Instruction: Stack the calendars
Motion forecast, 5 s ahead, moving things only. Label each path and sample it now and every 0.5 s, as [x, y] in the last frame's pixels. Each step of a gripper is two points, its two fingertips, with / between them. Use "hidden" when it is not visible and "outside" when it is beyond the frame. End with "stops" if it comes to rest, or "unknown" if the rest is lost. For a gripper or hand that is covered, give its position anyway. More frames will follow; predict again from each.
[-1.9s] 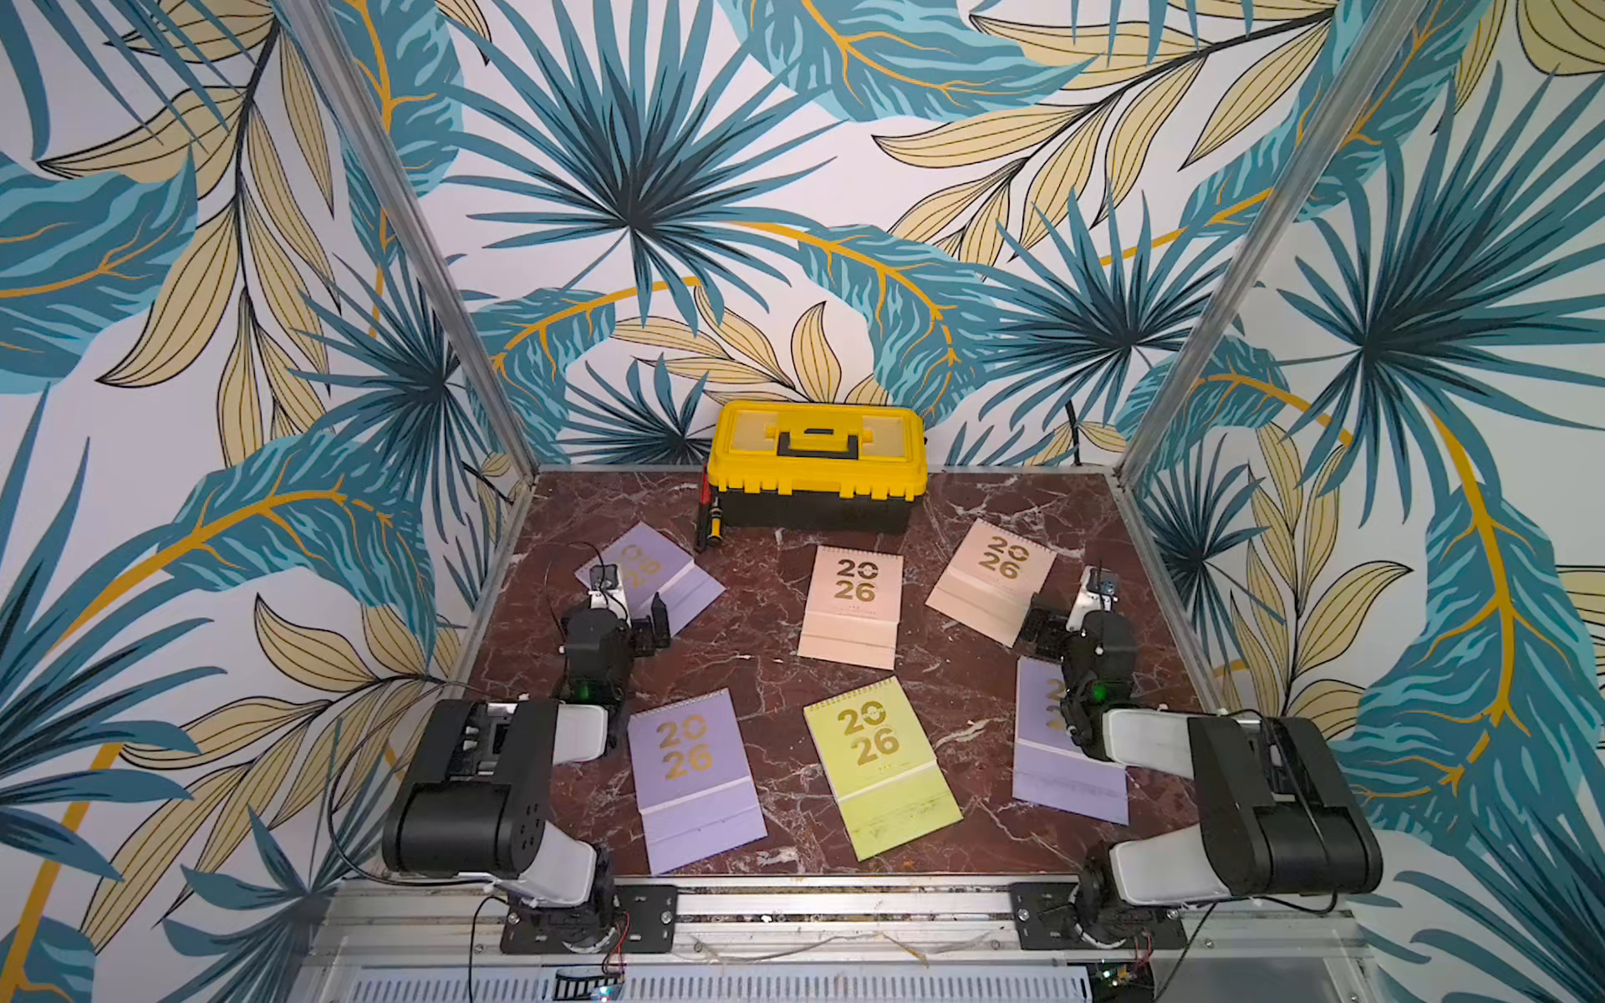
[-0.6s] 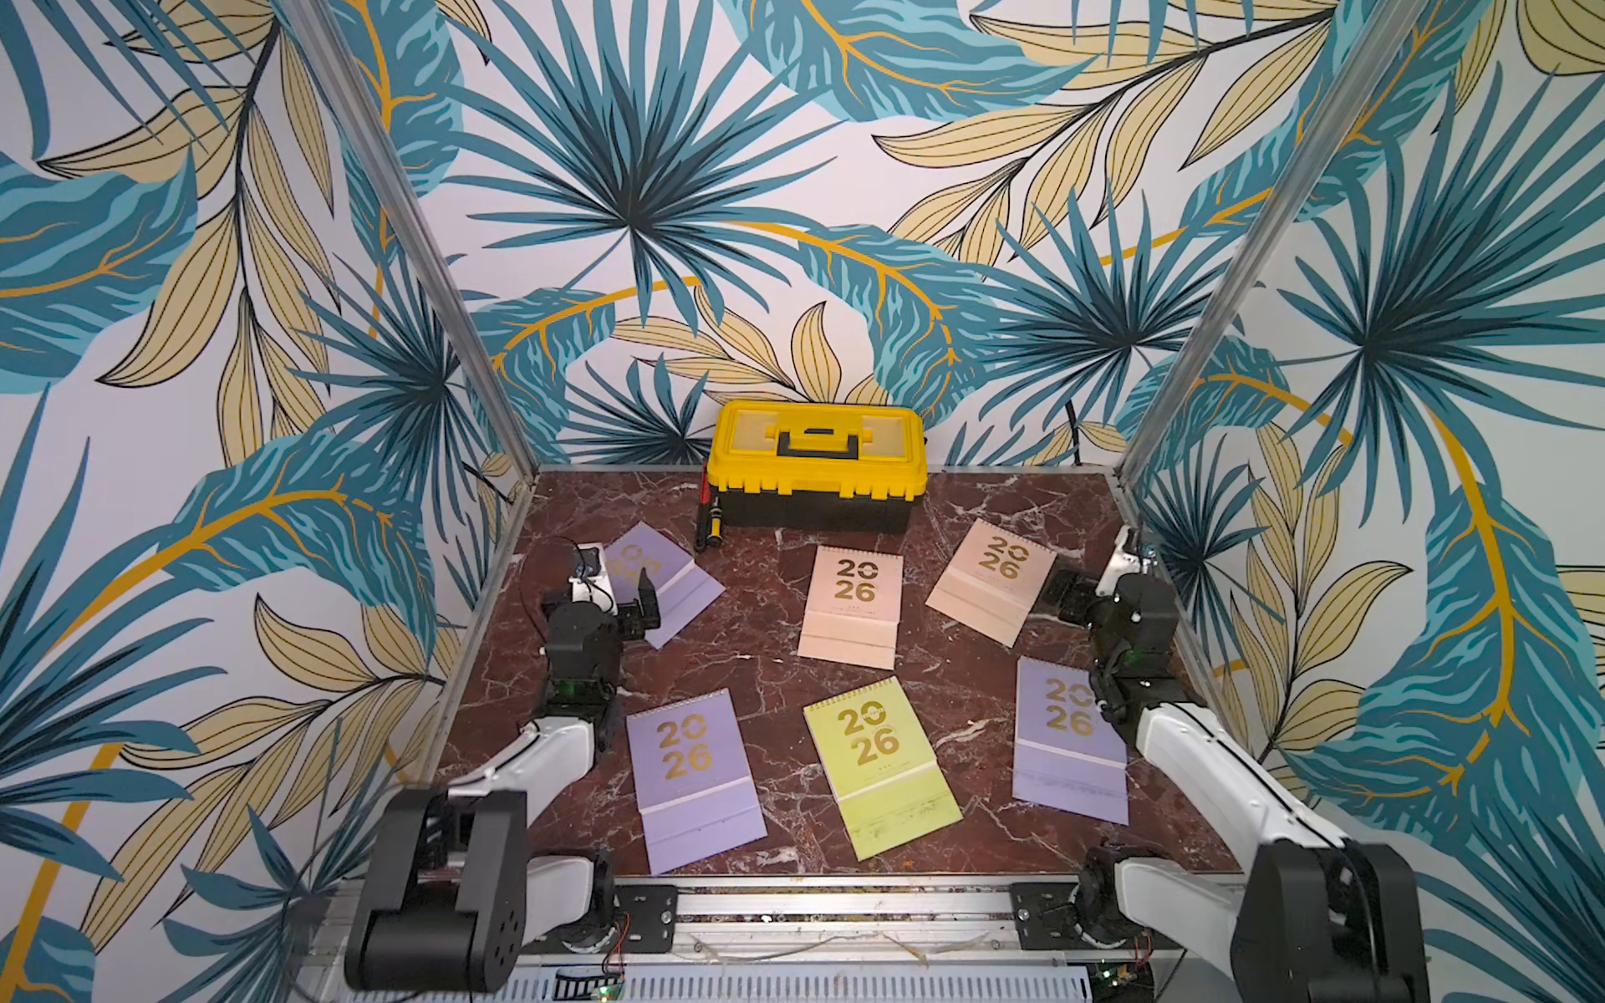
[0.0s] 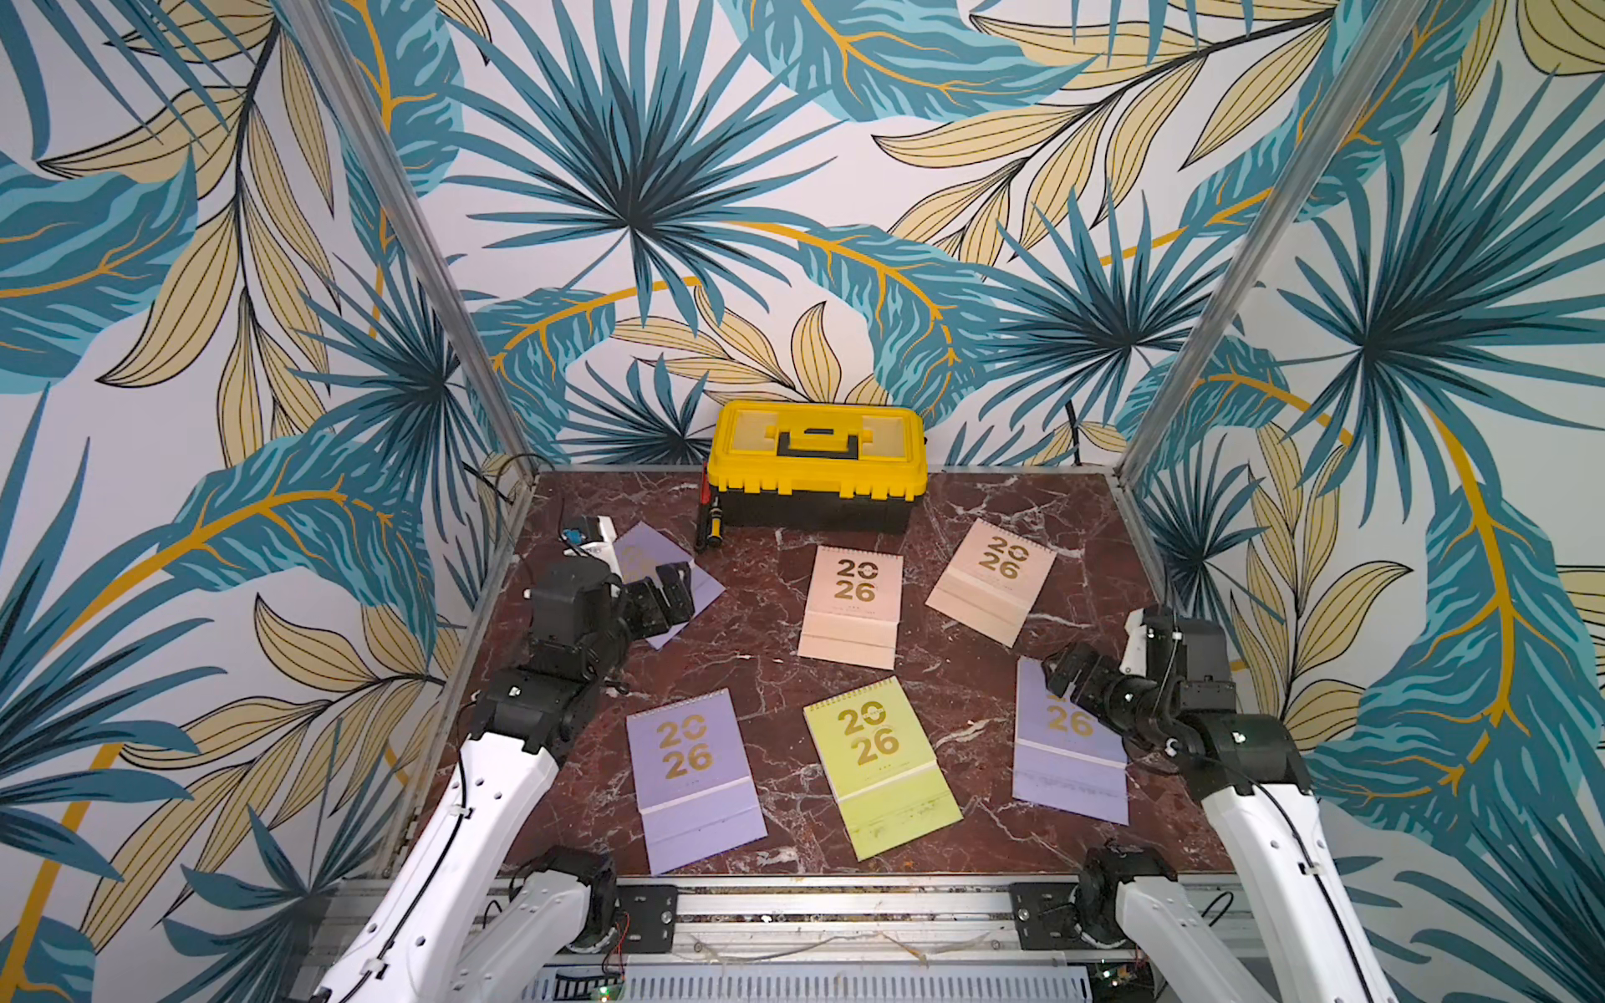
robot's left gripper: [625, 587]/[688, 569] [750, 695]/[809, 675] [788, 730]/[838, 699] [808, 730]/[852, 695] [822, 710]/[864, 675] [827, 700]/[868, 665] [826, 698]/[866, 663] [799, 673]/[838, 636] [778, 627]/[825, 600] [791, 617]/[834, 592] [800, 614]/[839, 588]
robot's right gripper: [1046, 663]/[1104, 700] [967, 722]/[1021, 753] [908, 726]/[961, 752] [908, 727]/[962, 753] [894, 724]/[943, 751] [889, 726]/[937, 753] [891, 728]/[940, 756] [925, 681]/[977, 710] [890, 615]/[932, 649] [880, 591]/[914, 629] [868, 576]/[895, 614]

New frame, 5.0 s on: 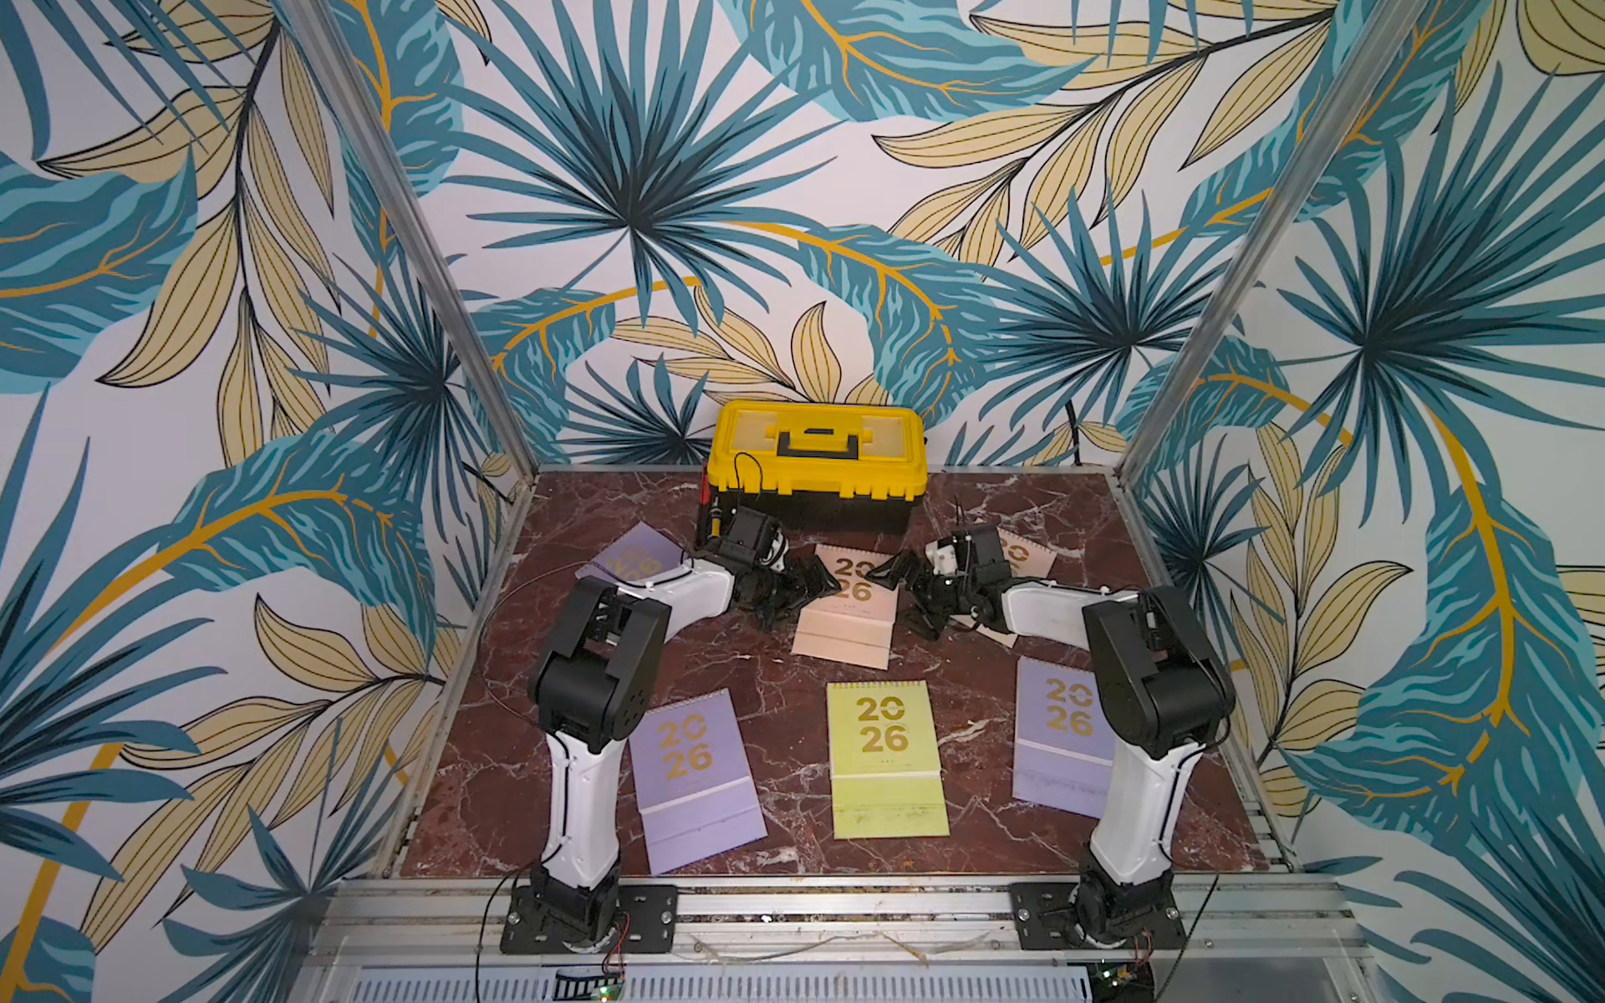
robot's left gripper: [800, 614]/[839, 588] [797, 610]/[835, 583] [795, 609]/[832, 581] [798, 609]/[832, 582] [801, 600]/[820, 582] [816, 586]/[819, 584] stops

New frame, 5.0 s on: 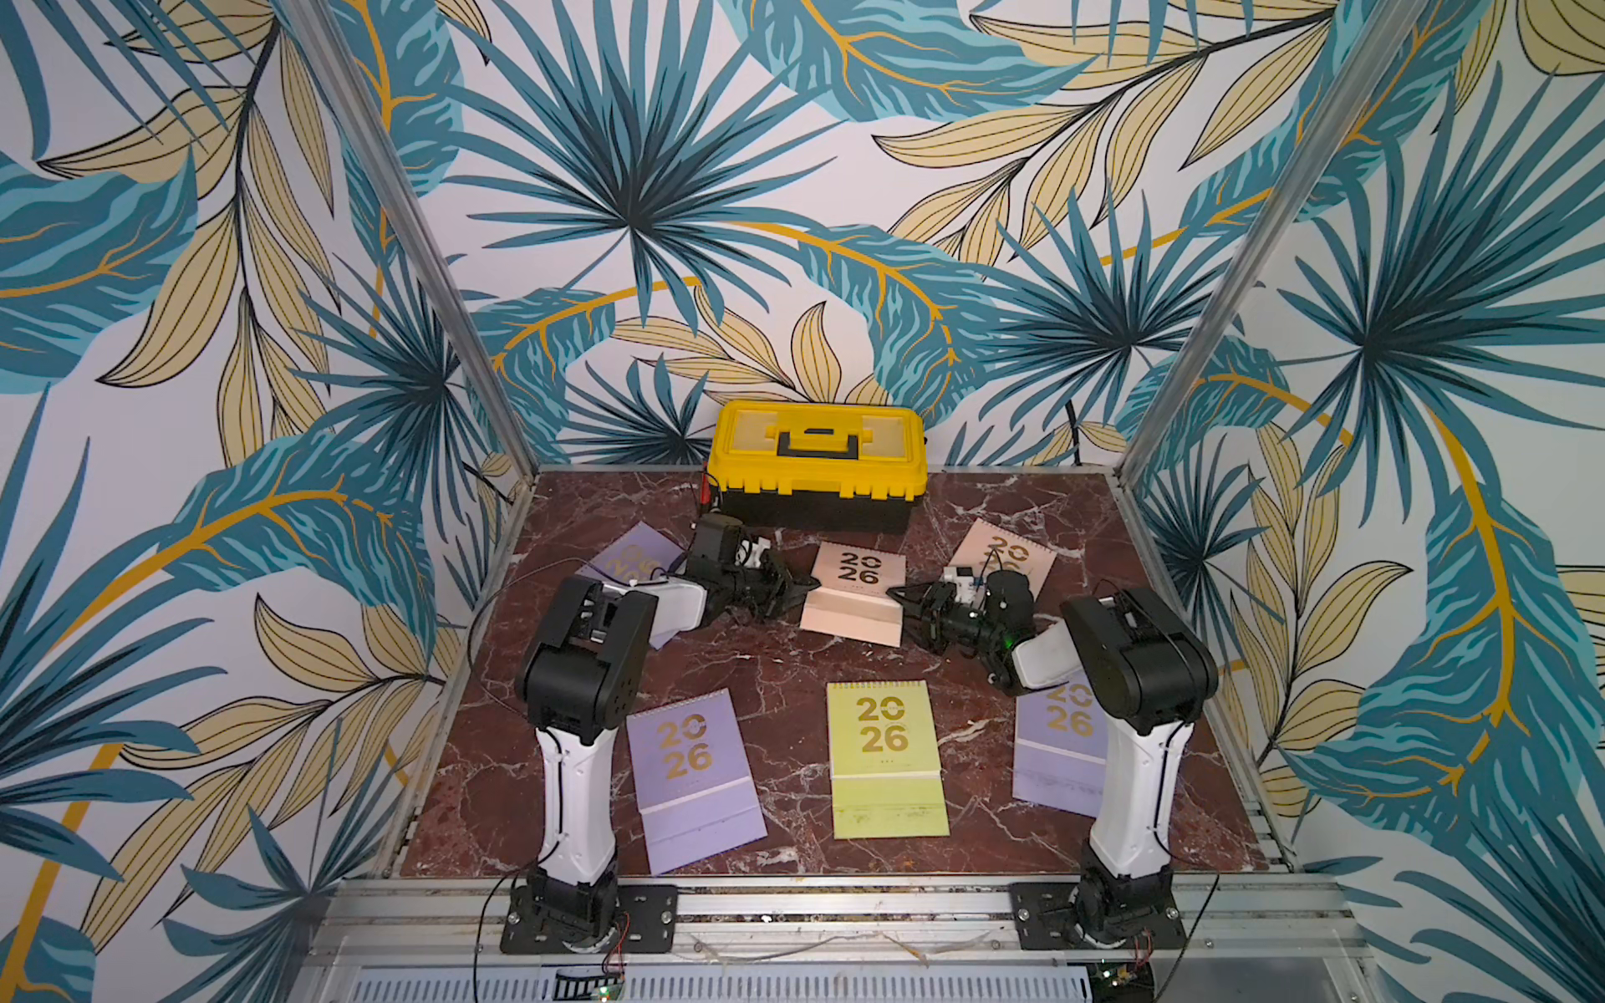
pink 2026 calendar: [855, 594] [853, 594] [856, 589] [867, 596] [892, 655] [908, 728] [904, 749] [899, 754] [899, 760] stops
robot's left gripper: [816, 593]/[820, 583] [811, 598]/[821, 577] [805, 588]/[817, 562] [799, 585]/[812, 558] [800, 609]/[815, 583] [804, 653]/[823, 629] [812, 669]/[833, 645] [819, 682]/[841, 658] [821, 695]/[845, 671] [821, 705]/[846, 680] [825, 715]/[852, 690]
robot's right gripper: [889, 591]/[890, 611] [889, 598]/[889, 603] [893, 587]/[893, 591] [905, 595]/[906, 599] [935, 646]/[936, 650] [950, 726]/[952, 730] [945, 750]/[947, 753] [937, 748]/[938, 751] [938, 750]/[940, 753] [946, 764]/[959, 777] [945, 765]/[963, 780]

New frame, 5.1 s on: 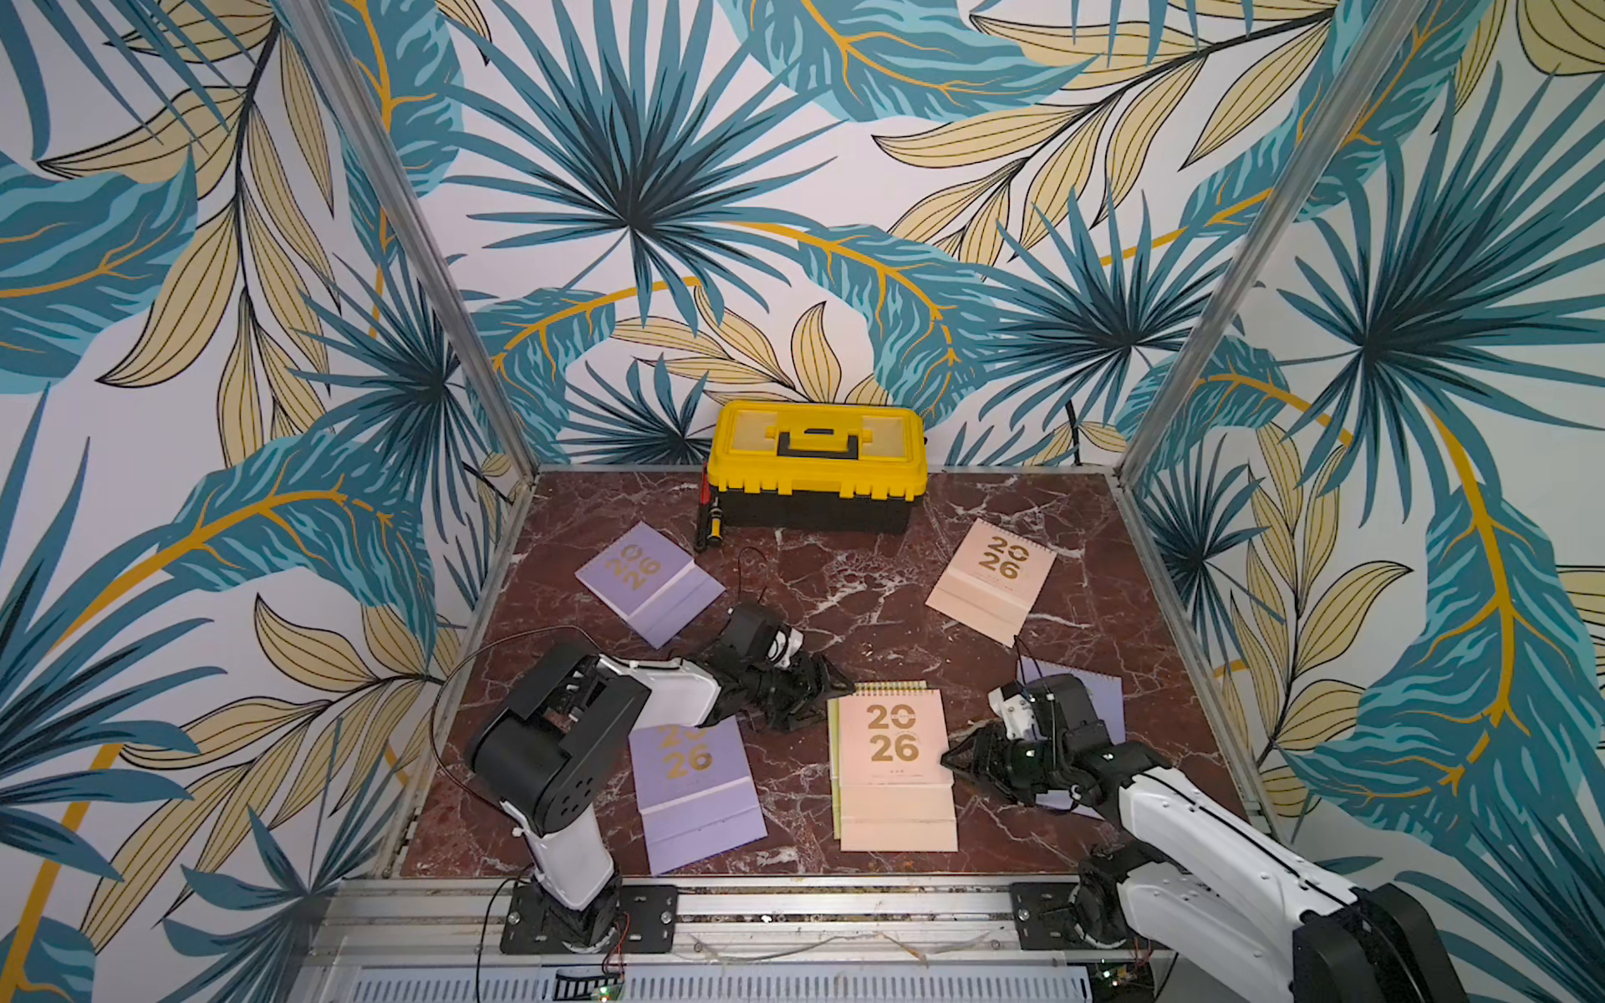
robot's right gripper: [943, 760]/[958, 772] [937, 746]/[948, 756] [935, 730]/[944, 737] [940, 727]/[952, 736] [939, 731]/[950, 739] [937, 729]/[946, 735] [938, 731]/[941, 732] [938, 726]/[939, 727] [937, 719]/[939, 720] stops

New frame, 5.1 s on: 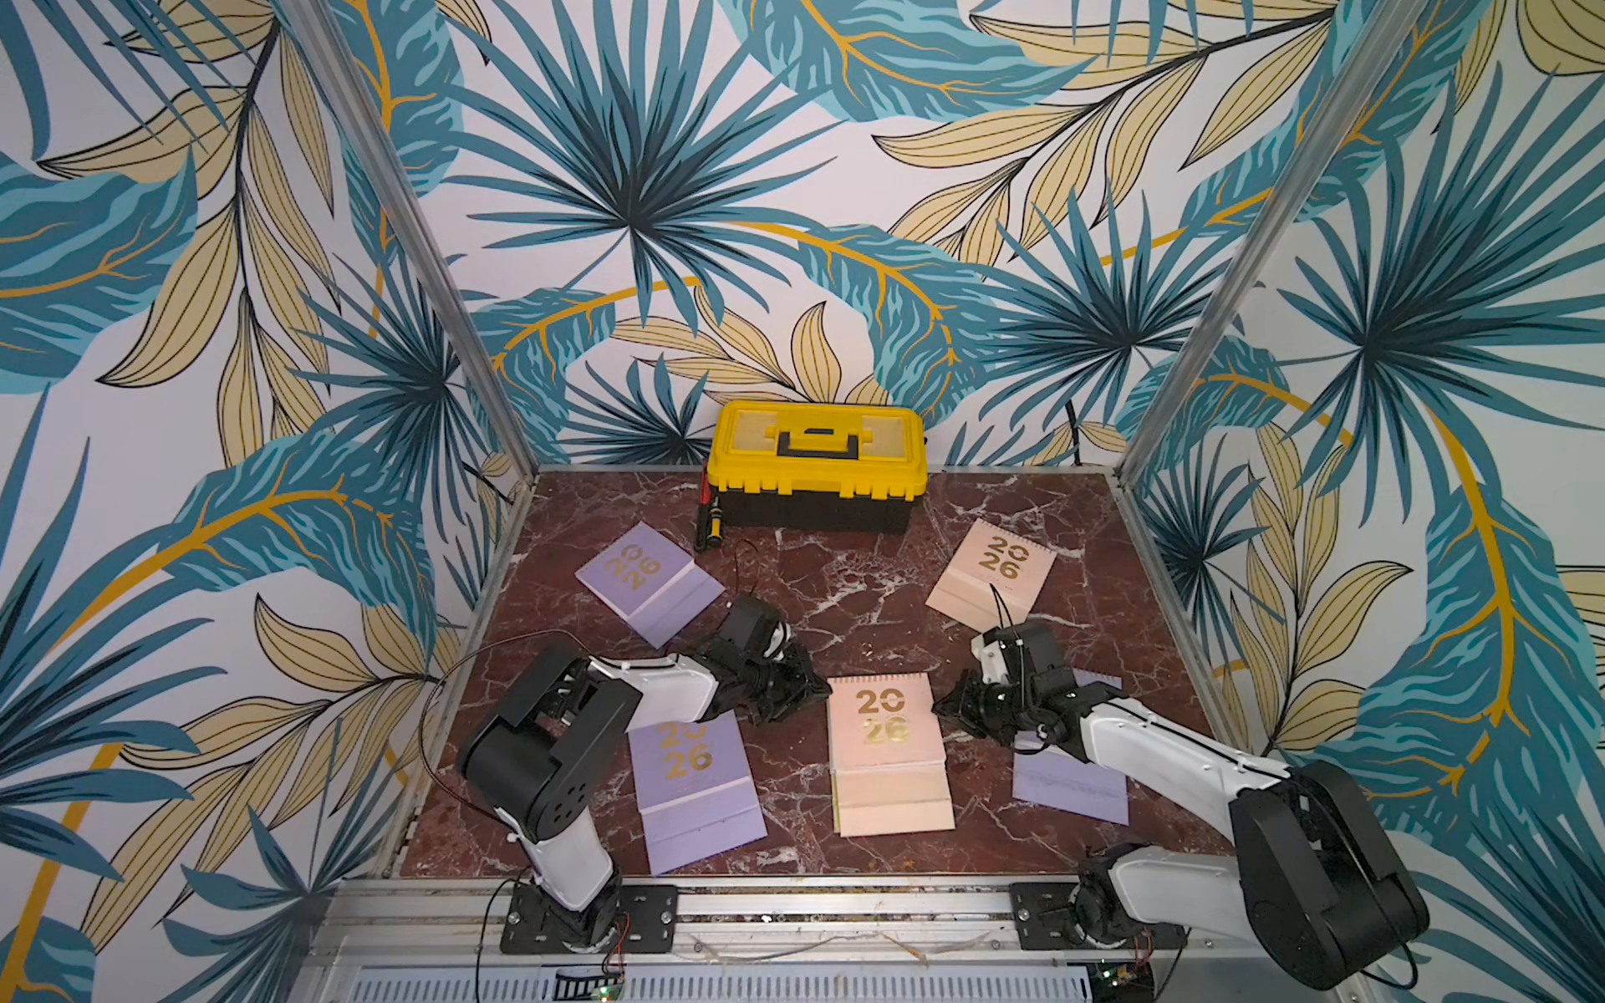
purple 2026 calendar: [695, 780] [695, 780] [695, 780] [695, 780] [695, 780] [704, 775] [720, 767] [731, 762] stops
robot's left gripper: [830, 694]/[832, 692] [831, 692]/[834, 690] [821, 682]/[834, 670] [737, 695]/[759, 682] [645, 772]/[685, 746] [634, 793]/[675, 755] [653, 784]/[687, 744] [671, 766]/[694, 735] [671, 764]/[688, 742] stops
robot's right gripper: [933, 708]/[935, 709] [934, 713]/[935, 714] [936, 685]/[955, 695] [869, 687]/[891, 693] [746, 713]/[769, 716] [724, 723]/[753, 728] [727, 722]/[755, 728] [756, 710]/[787, 716] [763, 726]/[793, 735] [756, 719]/[780, 733] [756, 716]/[774, 728]

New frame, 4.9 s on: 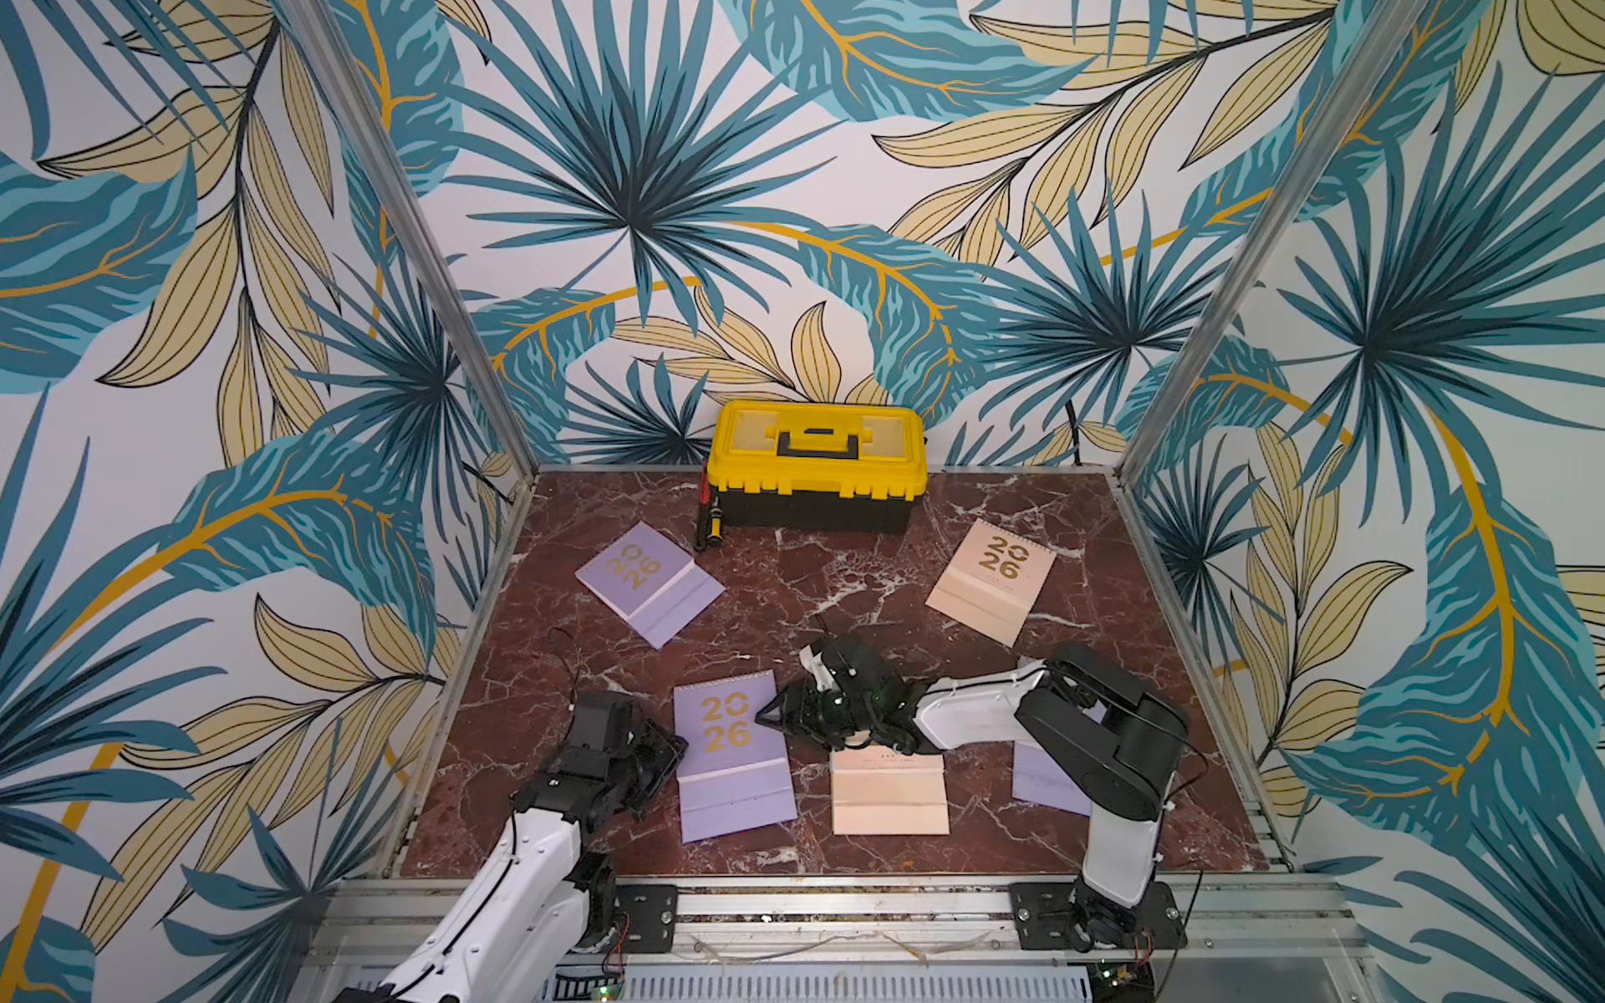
purple 2026 calendar: [732, 755] [724, 747] [724, 747] [731, 735] [747, 720] [821, 720] [880, 737] stops
robot's left gripper: [675, 762]/[685, 747] [673, 760]/[683, 745] [674, 759]/[685, 743] [673, 762]/[693, 734] [685, 730]/[706, 699] [702, 711]/[724, 680] [752, 719]/[777, 692] [780, 726]/[807, 701] [794, 728]/[821, 704] [807, 724]/[832, 700] [816, 726]/[841, 702]
robot's right gripper: [755, 718]/[775, 731] [754, 711]/[766, 720] [736, 723]/[744, 730] [742, 723]/[746, 725] [760, 696]/[764, 698] [842, 684]/[845, 687] [904, 721]/[907, 724] [915, 745]/[918, 748] [909, 732]/[911, 735] stops

